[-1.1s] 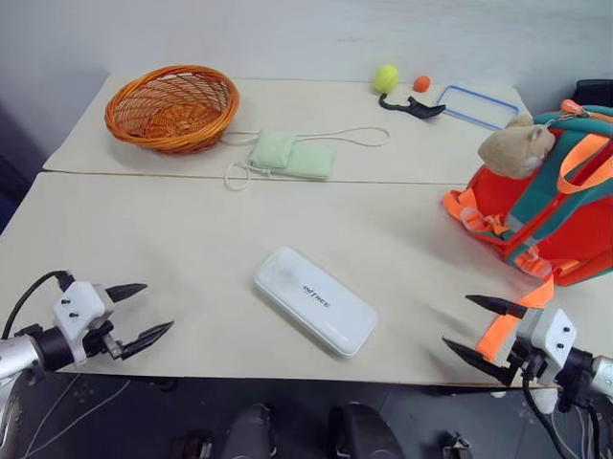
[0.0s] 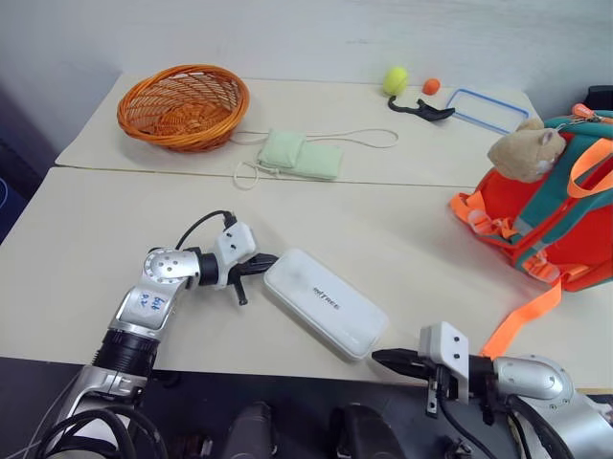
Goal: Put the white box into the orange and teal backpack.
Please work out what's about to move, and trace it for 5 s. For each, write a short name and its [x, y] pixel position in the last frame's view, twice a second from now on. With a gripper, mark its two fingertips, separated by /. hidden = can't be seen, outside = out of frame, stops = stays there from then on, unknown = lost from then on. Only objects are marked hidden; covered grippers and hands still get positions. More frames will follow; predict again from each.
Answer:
white box: [326, 303] [326, 302] [326, 300] [323, 298] [311, 297] [307, 289] [297, 263] [298, 273] [256, 266] [215, 259] [189, 225]
orange and teal backpack: [560, 204] [560, 204] [560, 204] [561, 204] [564, 207] [562, 206] [560, 204] [551, 197] [480, 205] [410, 213] [384, 205]
beige plush keychain: [526, 152] [525, 152] [524, 152] [526, 153] [532, 155] [530, 154] [525, 152] [511, 147] [425, 178] [338, 209] [334, 216]
left gripper: [278, 261]/[279, 257] [263, 275]/[263, 272] [245, 292]/[243, 291] [245, 285]/[236, 292] [283, 284]/[272, 297] [293, 294]/[287, 297] [283, 278]/[277, 278] [283, 294]/[276, 287] [247, 284]/[241, 279] [212, 274]/[206, 272] [192, 247]/[186, 244]
right gripper: [371, 357]/[373, 353] [381, 334]/[382, 331] [394, 314]/[395, 310] [395, 299]/[396, 296] [371, 302]/[372, 298] [382, 300]/[385, 294] [453, 282]/[474, 267] [496, 232]/[550, 222] [430, 259]/[468, 244] [364, 285]/[385, 266] [364, 268]/[376, 252]

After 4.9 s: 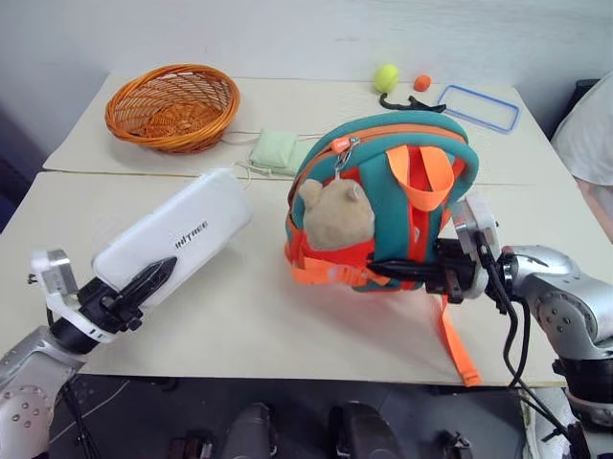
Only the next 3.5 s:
white box: [173, 239] [249, 188] [299, 210] hidden hidden hidden hidden hidden
orange and teal backpack: [383, 203] [388, 211] [397, 211] [394, 206] [391, 201] [388, 201] stops
beige plush keychain: [336, 214] [328, 225] [325, 230] [310, 208] [295, 186] [291, 172] [306, 173] [299, 177]
left gripper: [177, 257]/[171, 254] [246, 222]/[239, 215] [287, 241]/[282, 222] [285, 246]/[284, 214] [284, 251]/[285, 206] [290, 225]/[272, 185] [307, 200]/[287, 168] [293, 189]/[284, 174]
right gripper: [367, 265]/[378, 249] [357, 277]/[370, 260] [355, 276]/[368, 260] [352, 269]/[366, 254] [349, 262]/[363, 248] [347, 265]/[361, 250] stops

